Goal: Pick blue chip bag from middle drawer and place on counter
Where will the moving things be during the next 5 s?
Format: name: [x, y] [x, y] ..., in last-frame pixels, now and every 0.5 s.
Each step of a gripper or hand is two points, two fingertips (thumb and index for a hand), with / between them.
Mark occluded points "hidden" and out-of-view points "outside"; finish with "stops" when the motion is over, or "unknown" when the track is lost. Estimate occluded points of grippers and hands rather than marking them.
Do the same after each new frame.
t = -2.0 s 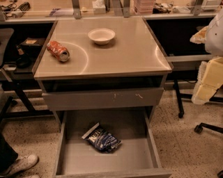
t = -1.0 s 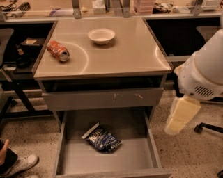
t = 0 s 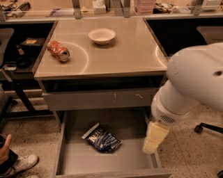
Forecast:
robot gripper: [147, 152]/[153, 99] [128, 155]/[134, 112] [116, 157]/[123, 119] [107, 158]/[116, 122] [98, 159]/[109, 126] [98, 160]/[109, 127] [94, 161]/[106, 130] [92, 157]/[104, 129] [92, 154]/[103, 127] [93, 151]/[103, 127] [95, 149]/[103, 129]
human hand: [1, 143]/[10, 135] outside outside outside outside outside [0, 136]/[4, 127] [3, 132]/[10, 123] [8, 132]/[18, 122] [12, 131]/[24, 122] outside

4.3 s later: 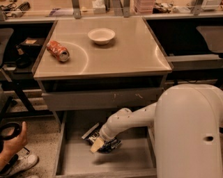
blue chip bag: [102, 139] [102, 139] [102, 139] [101, 139] [101, 139] [103, 140] [109, 139] [117, 138] [121, 133] [125, 127] [128, 121]
robot gripper: [92, 152]/[103, 126] [94, 150]/[103, 128] [96, 148]/[104, 130] [97, 146]/[103, 134] [99, 145]/[102, 139] [101, 145]/[104, 140] [106, 144]/[110, 139] [114, 143]/[117, 138] [118, 138]/[122, 133] [121, 133]/[125, 127] [124, 127]/[128, 122]

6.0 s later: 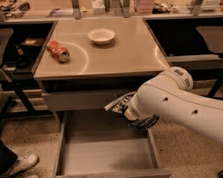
blue chip bag: [132, 111] [136, 97] [137, 80] [137, 75] [136, 60] [130, 49] [123, 43] [119, 47] [114, 51] stops
robot gripper: [128, 118]/[131, 112] [132, 104]/[135, 98] [132, 88]/[136, 81] [132, 82]/[135, 75] [130, 66]/[133, 60] [125, 55]/[128, 49] [119, 48]/[123, 42] [115, 51]/[118, 46] [110, 55]/[114, 49] stops

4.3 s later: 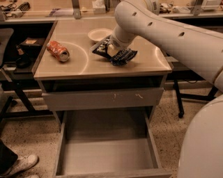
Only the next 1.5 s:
robot gripper: [110, 55]/[114, 50] [110, 55]/[114, 49] [106, 60]/[115, 44] [102, 65]/[115, 38]

